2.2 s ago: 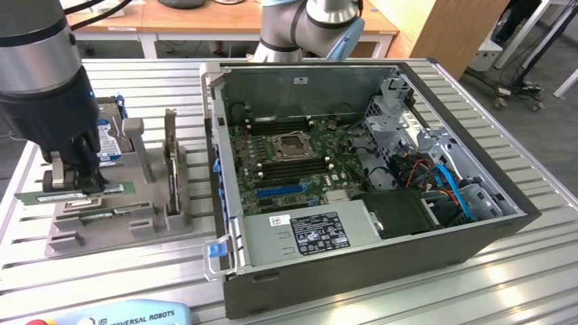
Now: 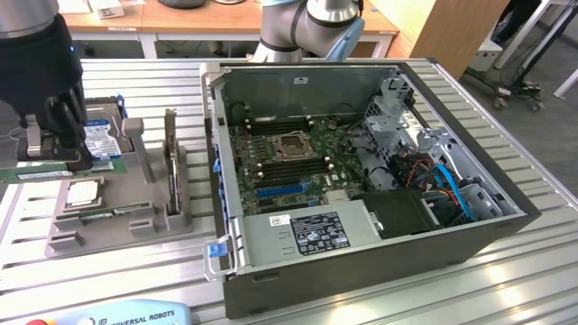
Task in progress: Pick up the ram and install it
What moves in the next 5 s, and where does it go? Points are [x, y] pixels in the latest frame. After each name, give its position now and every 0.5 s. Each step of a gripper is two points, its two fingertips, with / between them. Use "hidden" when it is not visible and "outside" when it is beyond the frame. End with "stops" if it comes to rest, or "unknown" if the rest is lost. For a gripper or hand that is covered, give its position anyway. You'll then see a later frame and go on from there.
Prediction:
green RAM stick: [61, 169] [58, 164] [55, 158] [52, 151] [49, 146] [49, 145] [50, 144] [52, 144] [56, 144] [59, 144] [63, 143]
gripper: [82, 165]/[82, 166] [78, 158]/[78, 160] [74, 152]/[74, 153] [70, 145]/[70, 146] [67, 139]/[67, 140] [67, 138]/[66, 139] [67, 138]/[66, 139] [70, 138]/[70, 139] [79, 137]/[78, 138] [84, 137]/[84, 138] [84, 137]/[84, 138]

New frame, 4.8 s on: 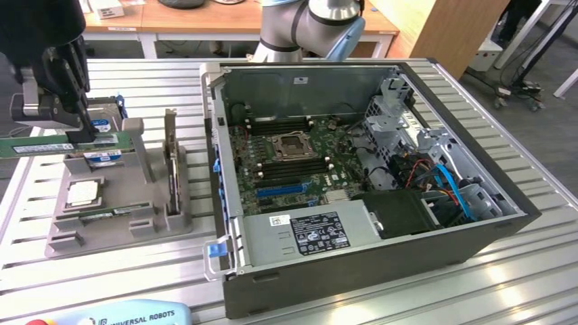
green RAM stick: [61, 144] [65, 143] [69, 143] [78, 142] [89, 142] [104, 141] [118, 140] [135, 139] [151, 137] [165, 136] [179, 135]
gripper: [84, 137]/[84, 138] [85, 137]/[85, 138] [92, 136]/[92, 137] [102, 136]/[102, 137] [114, 135]/[114, 136] [128, 134]/[128, 135] [142, 133]/[142, 134] [157, 132]/[157, 133] [173, 131]/[173, 132] [187, 130]/[187, 131] [201, 129]/[201, 130]

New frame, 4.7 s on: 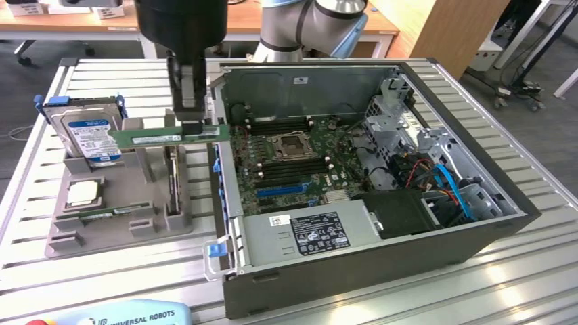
green RAM stick: [171, 135] [184, 135] [198, 134] [213, 133] [225, 132] [237, 131] [249, 130] [261, 129] [273, 128] [284, 127] [295, 126]
gripper: [193, 129]/[193, 130] [206, 129]/[206, 130] [220, 128]/[220, 129] [233, 127]/[233, 128] [246, 126]/[246, 127] [257, 125]/[258, 126] [269, 124]/[269, 125] [279, 123]/[280, 124] [291, 123]/[291, 124] [302, 122]/[303, 123] [313, 121]/[314, 122]

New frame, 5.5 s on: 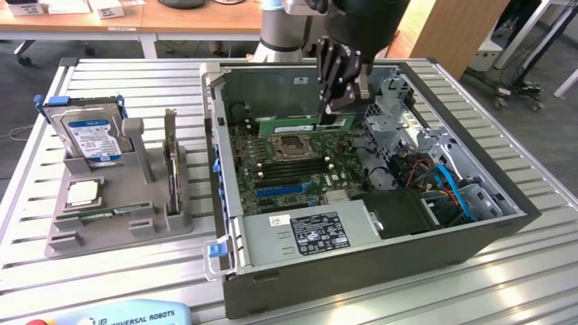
green RAM stick: [306, 125] [313, 125] [320, 124] [325, 124] [324, 122] [322, 119] [320, 115] [318, 111] [316, 106] [313, 102] [311, 98]
gripper: [324, 120]/[324, 121] [335, 120]/[336, 120] [342, 119]/[343, 120] [342, 119]/[343, 120] [341, 117]/[342, 118] [340, 114]/[340, 115] [337, 110]/[337, 110] [334, 105]/[335, 106] [331, 100]/[332, 101] [329, 96]/[329, 96] [327, 92]/[327, 93]

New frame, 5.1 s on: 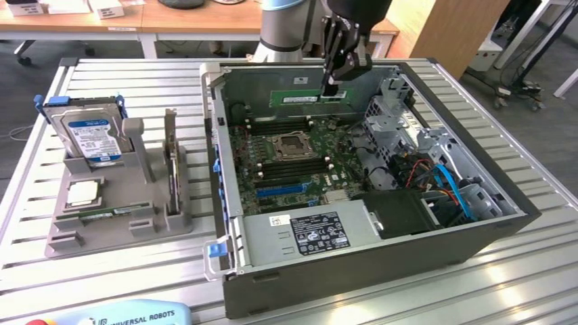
green RAM stick: [311, 97] [310, 100] [310, 102] [309, 105] [309, 107] [308, 109] [308, 111] [310, 112] stops
gripper: [327, 92]/[327, 93] [327, 92]/[327, 93] [326, 95]/[326, 96] [325, 99]/[325, 100] [324, 103]/[324, 103] [323, 106]/[323, 106] [322, 107]/[323, 108] [325, 107]/[325, 108] stops

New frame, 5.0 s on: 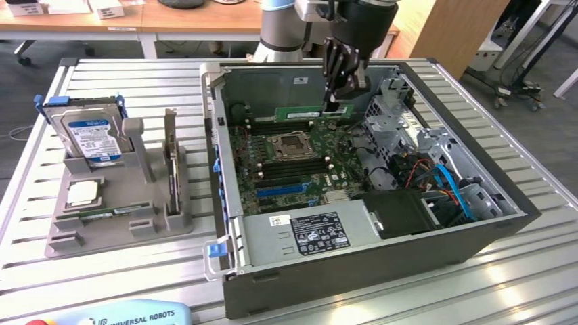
green RAM stick: [313, 113] [313, 115] [312, 117] [312, 120] [312, 122] [311, 123] [311, 125] [310, 127] [310, 129] stops
gripper: [328, 108]/[329, 109] [328, 110]/[328, 111] [327, 113]/[327, 113] [326, 115]/[327, 116] [326, 117]/[326, 118] [325, 119]/[326, 119] [325, 121]/[325, 121] [324, 122]/[324, 123] [324, 124]/[324, 125] stops

